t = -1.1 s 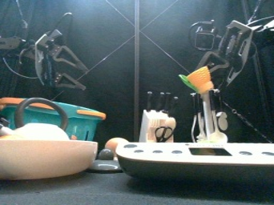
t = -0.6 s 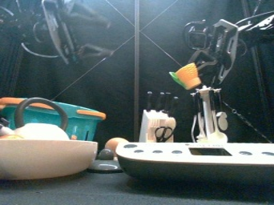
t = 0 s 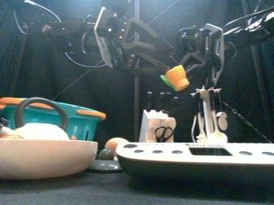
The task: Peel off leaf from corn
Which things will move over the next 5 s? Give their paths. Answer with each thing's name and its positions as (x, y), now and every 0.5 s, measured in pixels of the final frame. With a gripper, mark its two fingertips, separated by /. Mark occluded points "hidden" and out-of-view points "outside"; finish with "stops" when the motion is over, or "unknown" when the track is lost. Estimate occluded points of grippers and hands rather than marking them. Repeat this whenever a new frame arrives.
yellow toy corn cob: (177, 78) (178, 79) (179, 81) (180, 83) (180, 82) (172, 79) (163, 79) (159, 84) (156, 89) (152, 92) (152, 92)
green toy corn leaf: (168, 82) (169, 83) (170, 85) (171, 87) (170, 85) (162, 79) (154, 76) (150, 82) (147, 86) (144, 89) (143, 89)
left gripper: (174, 49)/(170, 69) (179, 60)/(171, 74) (185, 64)/(175, 76) (188, 68)/(178, 79) (178, 58)/(170, 71) (172, 56)/(163, 75) (169, 63)/(160, 86) (167, 81)/(157, 103) (162, 89)/(149, 110) (158, 85)/(145, 103) (157, 82)/(144, 99)
right gripper: (174, 73)/(177, 80) (174, 75)/(177, 81) (175, 76)/(178, 82) (176, 77)/(179, 84) (174, 77)/(177, 83) (164, 73)/(167, 79) (156, 72)/(159, 76) (153, 76)/(156, 80) (149, 81)/(153, 84) (146, 84)/(149, 87) (146, 84)/(149, 87)

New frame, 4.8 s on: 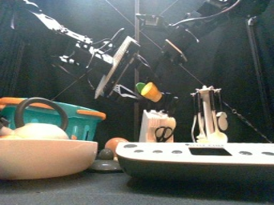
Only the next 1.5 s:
green toy corn leaf: (143, 89) (144, 89) (151, 84) (157, 79)
left gripper: (158, 82)/(145, 99) (156, 83)/(144, 98) (156, 83)/(142, 96) (156, 83)/(141, 95)
right gripper: (146, 84)/(149, 86) (147, 84)/(150, 87) (153, 80)/(156, 82) (157, 76)/(161, 78)

